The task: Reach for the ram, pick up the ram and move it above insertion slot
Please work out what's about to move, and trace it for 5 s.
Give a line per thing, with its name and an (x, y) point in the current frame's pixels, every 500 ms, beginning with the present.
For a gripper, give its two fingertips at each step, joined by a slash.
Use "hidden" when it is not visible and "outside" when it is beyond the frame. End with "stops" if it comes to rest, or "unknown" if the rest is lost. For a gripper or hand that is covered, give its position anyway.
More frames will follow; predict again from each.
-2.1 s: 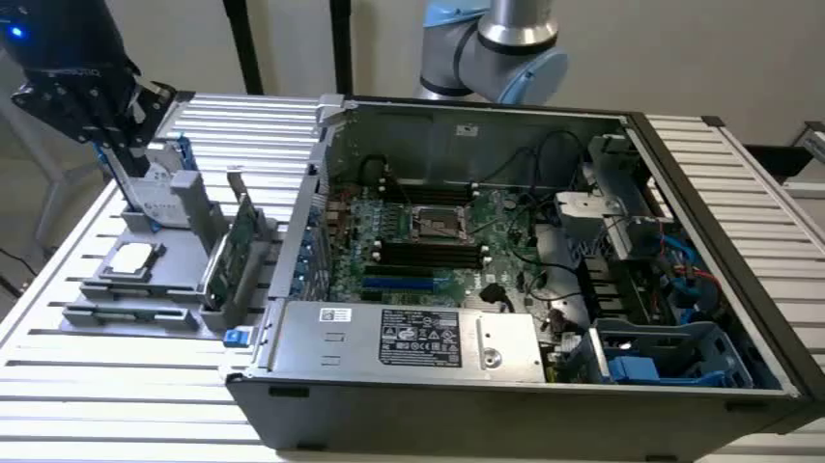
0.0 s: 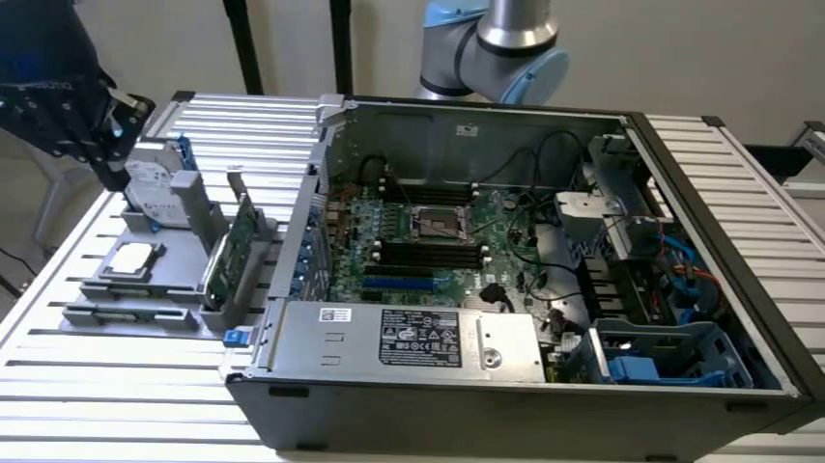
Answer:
gripper: (127, 185)/(127, 185) (105, 194)/(104, 194) (89, 200)/(88, 200) stops

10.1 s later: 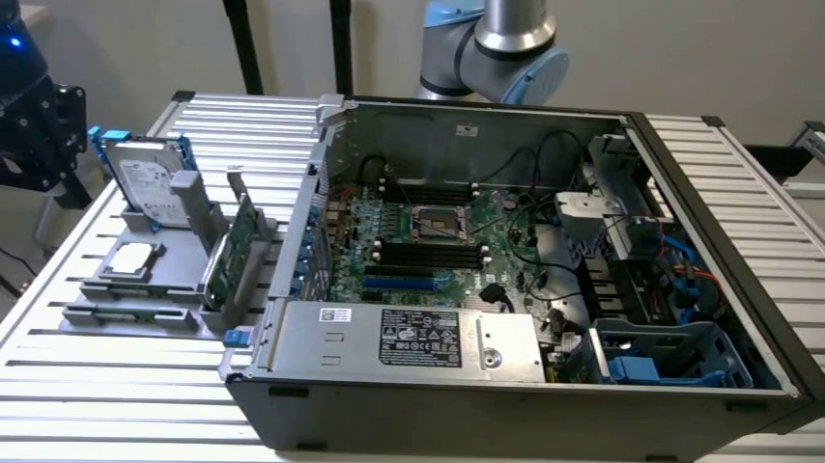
gripper: (81, 206)/(81, 206) (85, 201)/(77, 211) (90, 199)/(75, 219) (93, 209)/(78, 229) (94, 220)/(79, 240) (96, 231)/(80, 252) (97, 241)/(82, 263) (99, 251)/(84, 273) (101, 261)/(86, 283) (103, 270)/(88, 292) (106, 278)/(91, 300)

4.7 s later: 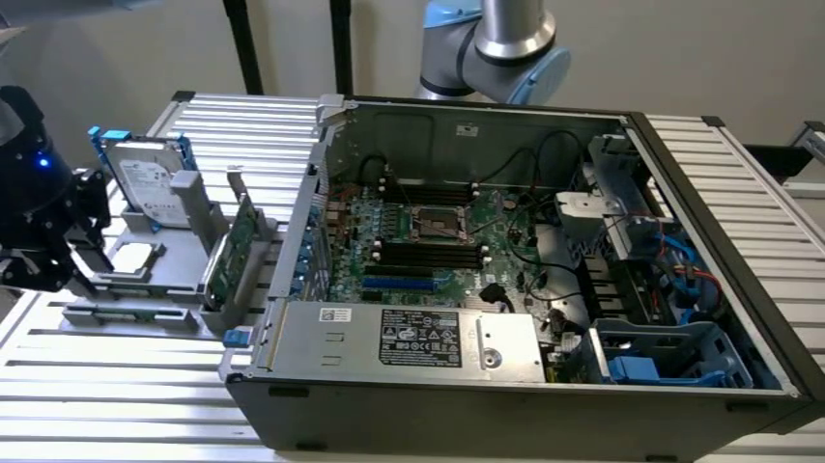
gripper: (104, 273)/(89, 296) (107, 280)/(92, 303) (111, 286)/(96, 308) (115, 291)/(101, 313) (119, 295)/(106, 317) (125, 296)/(112, 318) (129, 298)/(117, 319) (133, 301)/(121, 322) (136, 302)/(125, 323) stops

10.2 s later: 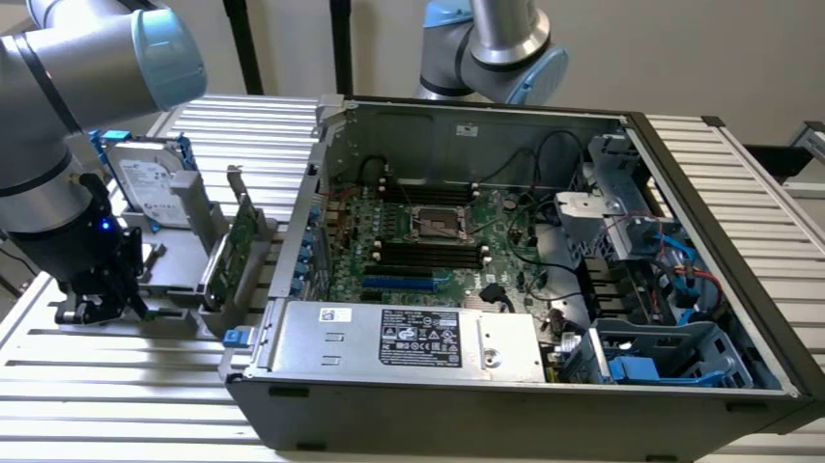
green RAM stick: (128, 314) (126, 312) (123, 307) (119, 297) (114, 287) (110, 277) (105, 266) (104, 251) (107, 235) (116, 221) (135, 210)
gripper: (137, 317)/(136, 319) (136, 316)/(135, 318) (133, 312)/(132, 315) (127, 303)/(126, 305) (119, 291)/(118, 294) (116, 279)/(114, 281) (117, 265)/(116, 267) (119, 250)/(118, 252) (122, 234)/(121, 236) (135, 220)/(134, 223) (158, 211)/(157, 213)

